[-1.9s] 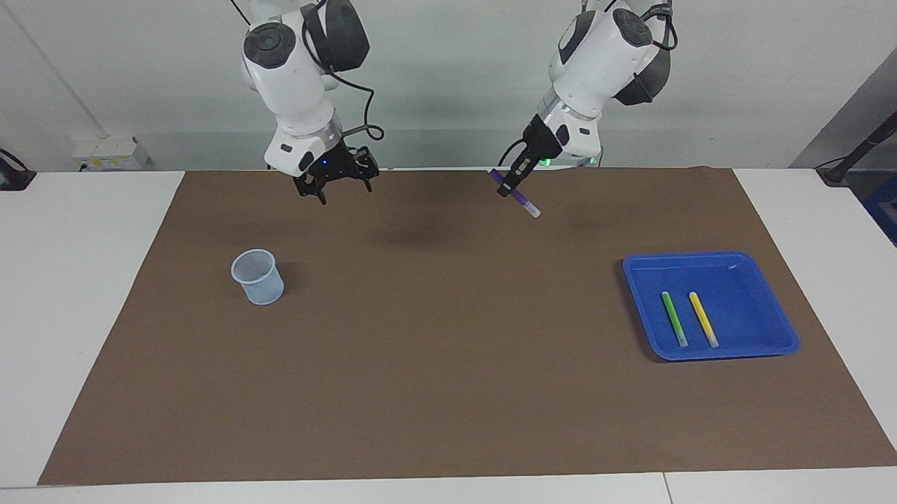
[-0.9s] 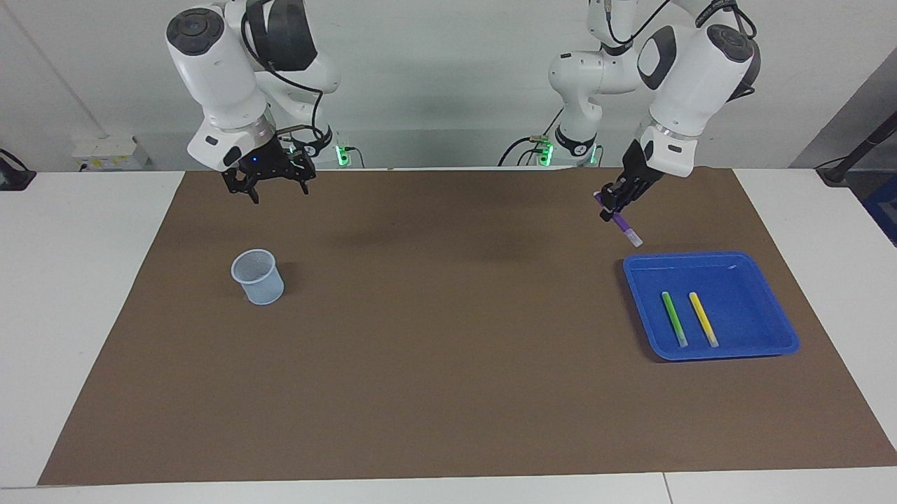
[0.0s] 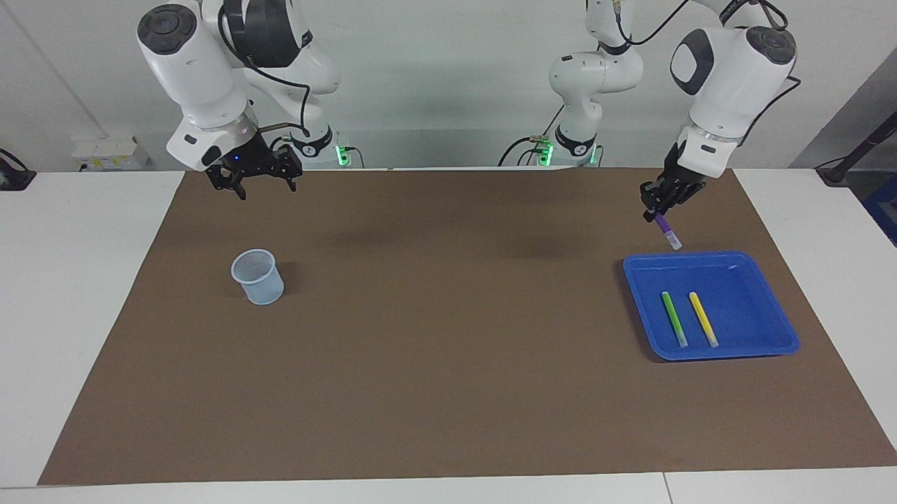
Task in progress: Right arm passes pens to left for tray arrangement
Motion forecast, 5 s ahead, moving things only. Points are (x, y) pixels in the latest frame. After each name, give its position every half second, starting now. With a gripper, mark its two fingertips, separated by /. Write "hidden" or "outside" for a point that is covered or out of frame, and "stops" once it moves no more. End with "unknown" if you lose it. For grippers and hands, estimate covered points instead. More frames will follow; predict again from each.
purple pen: (662, 223) (680, 221) (711, 217) (725, 215) (736, 216) (745, 226) (751, 256) (749, 269) (743, 284) (731, 302) (729, 305)
robot's left gripper: (647, 219)/(654, 218) (665, 218)/(673, 217) (696, 214)/(704, 214) (713, 211)/(721, 210) (736, 210)/(744, 210) (735, 233)/(743, 233) (742, 254)/(750, 253) (740, 265)/(748, 265) (732, 283)/(739, 282) (722, 300)/(729, 299) (720, 304)/(727, 303)
robot's right gripper: (246, 196)/(293, 188) (240, 200)/(288, 192) (233, 204)/(281, 196) (230, 204)/(279, 197) (231, 204)/(279, 197) (230, 204)/(279, 196) (229, 204)/(277, 197) (229, 204)/(277, 197) (229, 204)/(277, 197) (224, 204)/(273, 197) (219, 204)/(269, 198)

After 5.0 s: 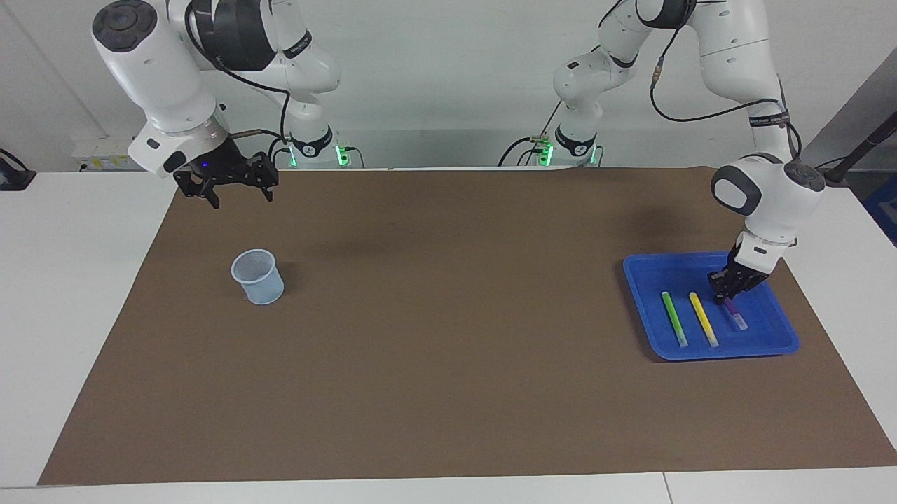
robot's left gripper: (720, 303)/(727, 302) (717, 305)/(731, 303) (710, 305)/(742, 300) (705, 307)/(736, 302) (705, 307)/(737, 302) (710, 301)/(742, 297) (720, 278)/(754, 274) (722, 262)/(761, 259) (715, 246)/(758, 245) (709, 234)/(754, 235) (704, 229)/(751, 231)

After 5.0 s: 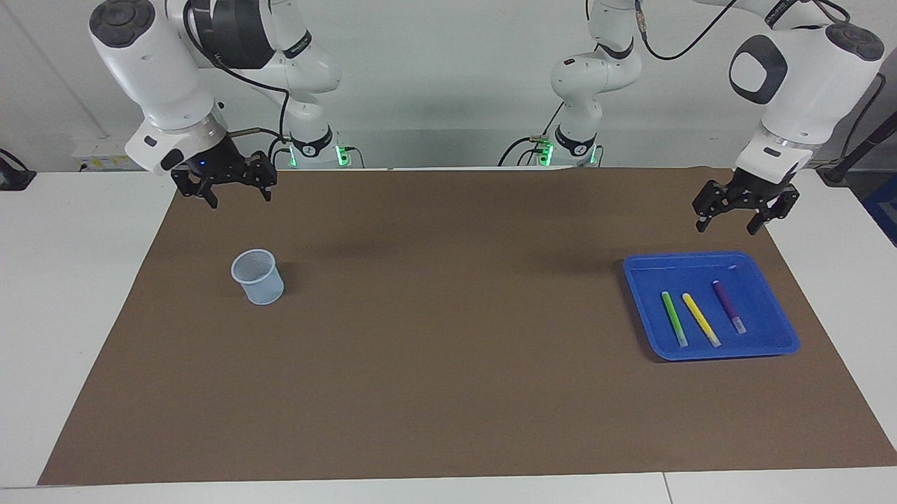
robot's left gripper: (705, 229)/(752, 231) (694, 226)/(744, 230) (677, 216)/(727, 220) (681, 201)/(732, 206) (683, 179)/(734, 183) (673, 170)/(722, 175) stops
robot's right gripper: (217, 204)/(267, 198) (217, 204)/(266, 197) (216, 204)/(266, 197) (216, 203)/(266, 197) (216, 203)/(266, 197) (216, 203)/(266, 197) (216, 203)/(266, 197) (217, 194)/(267, 188) (212, 170)/(263, 163) stops

